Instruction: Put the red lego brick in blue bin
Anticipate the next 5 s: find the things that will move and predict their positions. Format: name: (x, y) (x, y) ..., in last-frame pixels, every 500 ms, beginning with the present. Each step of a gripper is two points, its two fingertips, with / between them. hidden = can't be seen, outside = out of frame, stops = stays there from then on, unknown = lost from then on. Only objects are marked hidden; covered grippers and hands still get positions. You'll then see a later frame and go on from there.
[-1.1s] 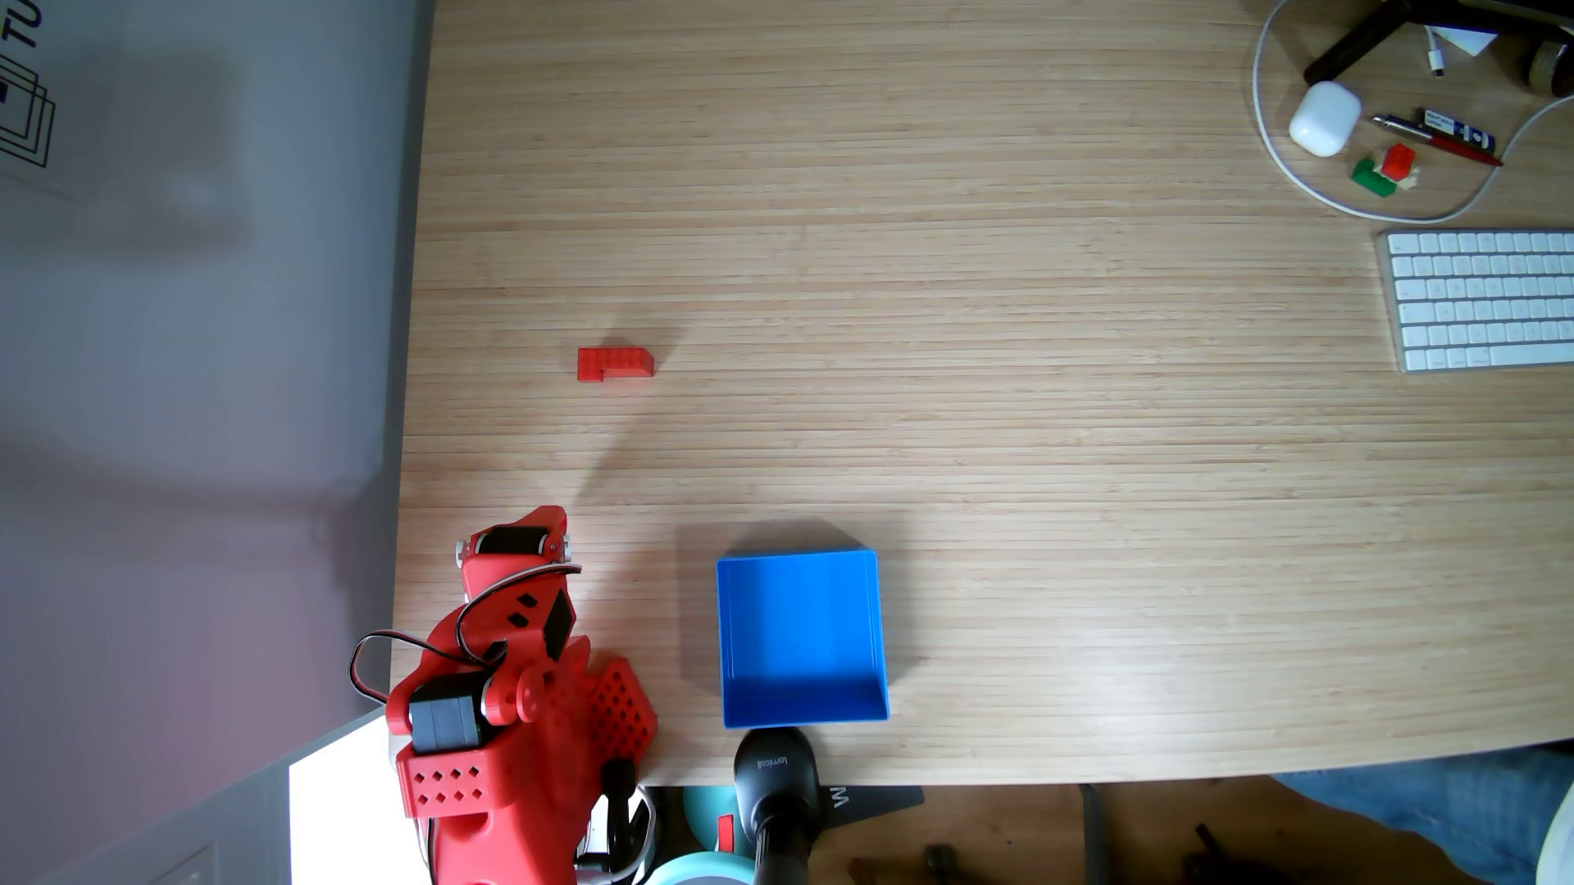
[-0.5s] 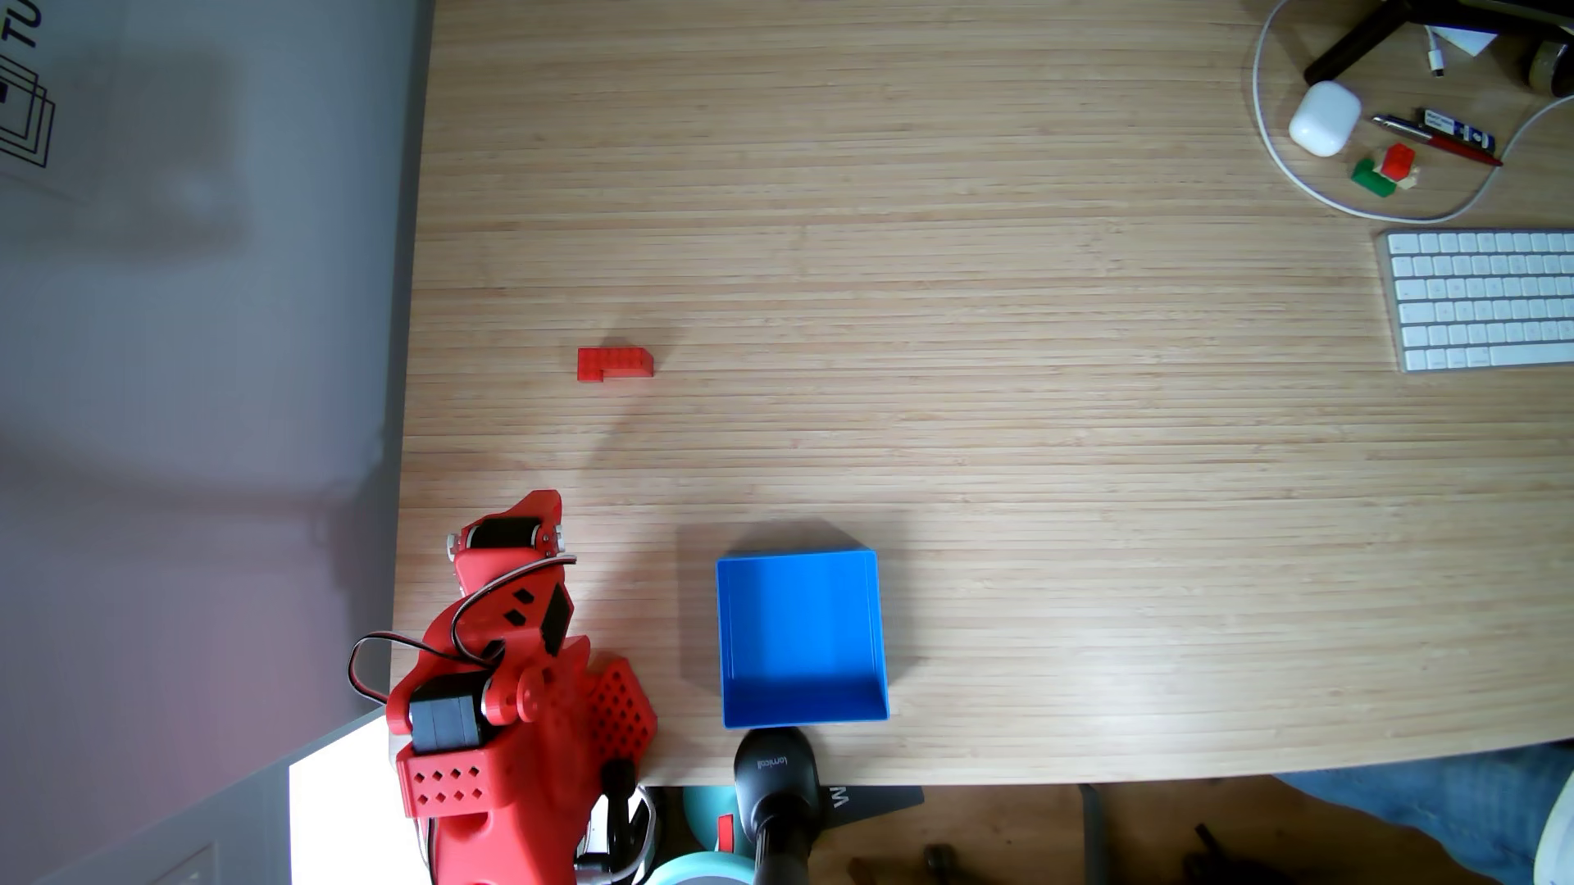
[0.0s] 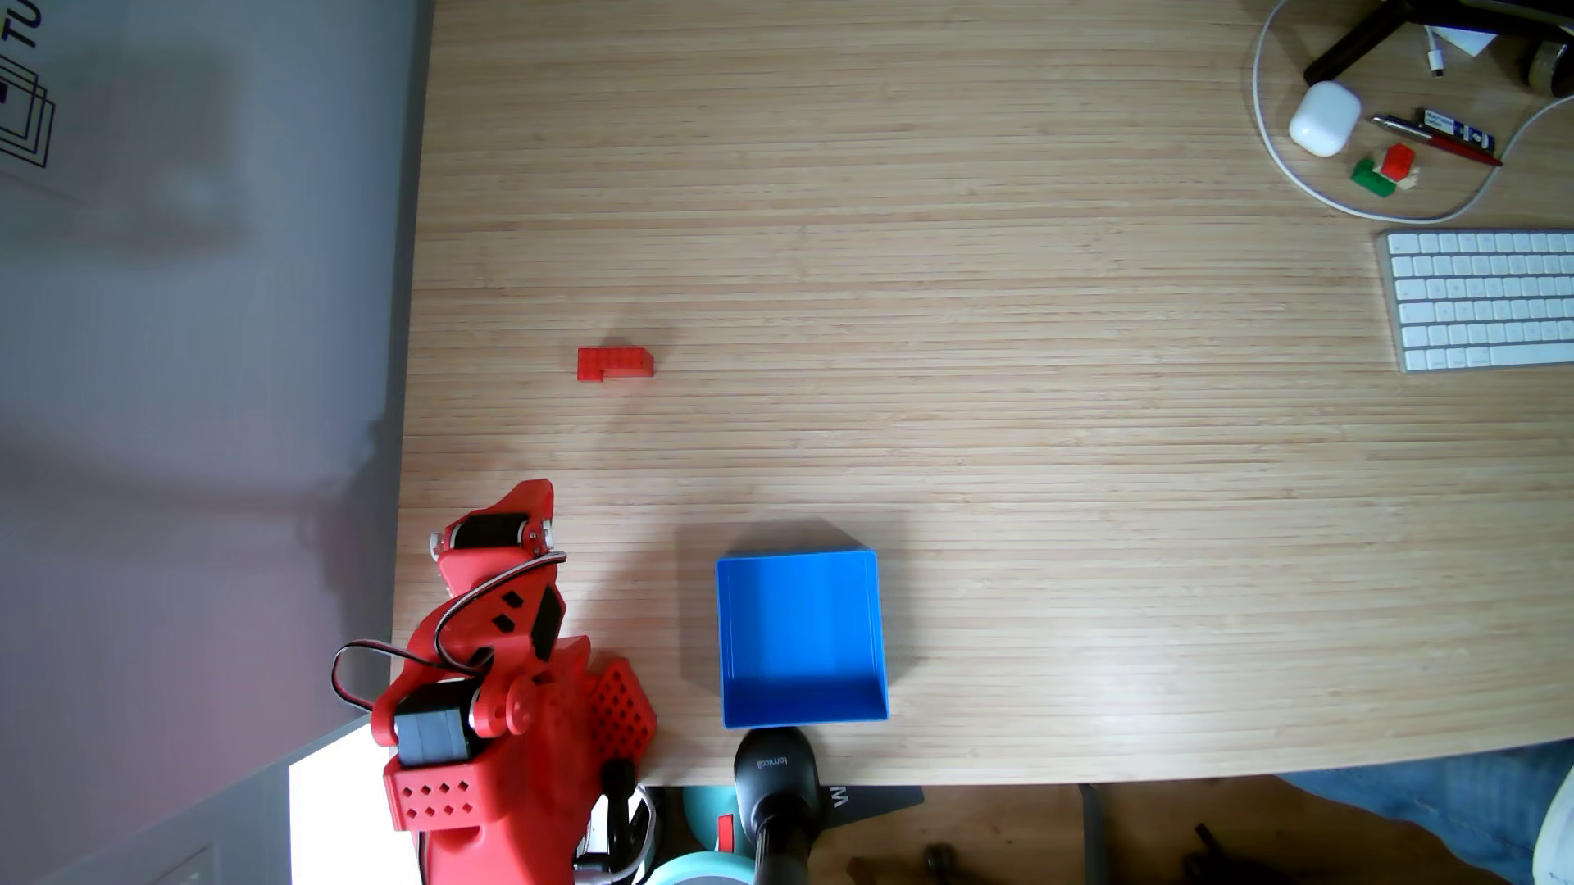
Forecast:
red lego brick: (615, 364) (615, 364) (615, 364) (615, 364) (615, 364) (614, 365) (630, 377) (681, 408) hidden hidden hidden
red robot gripper: (544, 482)/(546, 497) (556, 406)/(563, 450) (584, 339)/(590, 423) (599, 319)/(599, 406) (607, 327)/(600, 394) (609, 342)/(603, 386) (626, 364)/(619, 391) (681, 393)/(669, 420) (770, 531)/(750, 553) (800, 630)/(775, 647) (807, 637)/(775, 649)

